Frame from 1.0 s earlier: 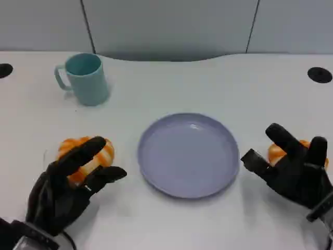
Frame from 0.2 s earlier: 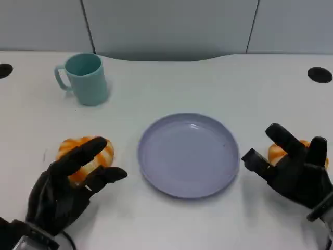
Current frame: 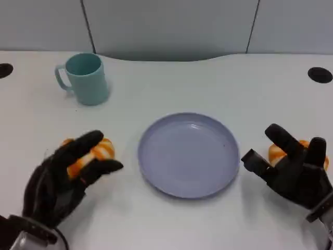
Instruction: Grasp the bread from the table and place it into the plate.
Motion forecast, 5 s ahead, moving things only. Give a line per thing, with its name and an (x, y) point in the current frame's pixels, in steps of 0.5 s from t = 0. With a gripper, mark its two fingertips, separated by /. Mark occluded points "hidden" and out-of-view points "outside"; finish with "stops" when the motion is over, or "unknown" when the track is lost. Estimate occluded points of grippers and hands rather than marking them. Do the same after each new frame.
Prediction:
orange-striped round bread: (85, 159) (85, 159) (85, 159) (62, 158) (60, 157) (61, 156) (63, 155) (63, 155) (65, 155) (67, 155) (73, 152)
left gripper: (58, 160)/(100, 134) (102, 123)/(120, 88) (110, 128)/(116, 72) (77, 162)/(107, 124) (79, 168)/(109, 130) (88, 163)/(109, 119) (94, 154)/(104, 101) (76, 161)/(84, 106) (62, 172)/(77, 128) (63, 172)/(78, 141) (72, 167)/(81, 138)
right gripper: (318, 140)/(270, 129) (317, 139)/(268, 128) (317, 137)/(268, 127) (322, 146)/(272, 134) (322, 147)/(273, 135) (321, 145)/(272, 133) (318, 141)/(270, 130) stops

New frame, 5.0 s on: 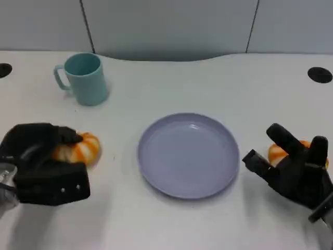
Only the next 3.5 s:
orange-striped round bread: (73, 152) (98, 101) (160, 113) (177, 137) (183, 159) stops
left gripper: (72, 167)/(81, 138) (97, 123)/(106, 91) (156, 136)/(168, 104) (168, 140)/(180, 109) (166, 140)/(178, 110) (125, 142)/(148, 108) (58, 156)/(104, 115) (45, 164)/(96, 124)
right gripper: (320, 139)/(271, 128) (318, 137)/(270, 126) (315, 138)/(265, 126) (313, 139)/(263, 126) (312, 141)/(261, 127) (310, 140)/(259, 126) (310, 139)/(259, 126) (313, 141)/(262, 127)

